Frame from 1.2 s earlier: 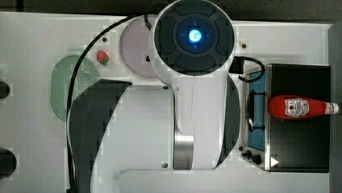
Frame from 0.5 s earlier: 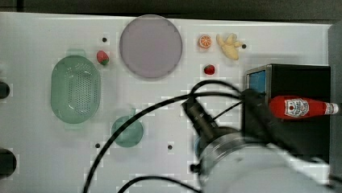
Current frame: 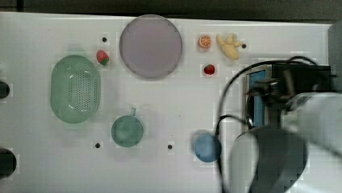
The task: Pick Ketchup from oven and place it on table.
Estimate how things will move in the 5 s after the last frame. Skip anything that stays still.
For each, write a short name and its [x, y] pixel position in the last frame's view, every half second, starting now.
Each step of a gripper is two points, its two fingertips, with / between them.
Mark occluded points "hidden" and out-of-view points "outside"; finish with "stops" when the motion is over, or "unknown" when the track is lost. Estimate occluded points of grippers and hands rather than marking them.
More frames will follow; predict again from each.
red ketchup bottle: hidden [301, 108] [301, 108] hidden hidden hidden [294, 74] [239, 76] [178, 78] [196, 101] [197, 108]
gripper: [267, 130]/[256, 94] [300, 133]/[297, 102] [307, 119]/[307, 90] [286, 122]/[287, 96] [287, 115]/[288, 97] [303, 114]/[303, 94] [295, 92]/[290, 65] [189, 76]/[171, 51] [156, 100]/[140, 85] [180, 117]/[169, 103] [185, 125]/[175, 112]

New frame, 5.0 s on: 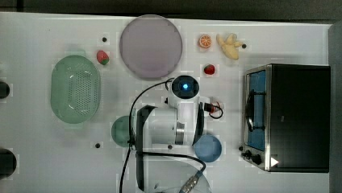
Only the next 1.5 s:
gripper: [185, 124]/[175, 111] [186, 120]/[173, 103] [187, 107]/[171, 87] [190, 94]/[169, 65]

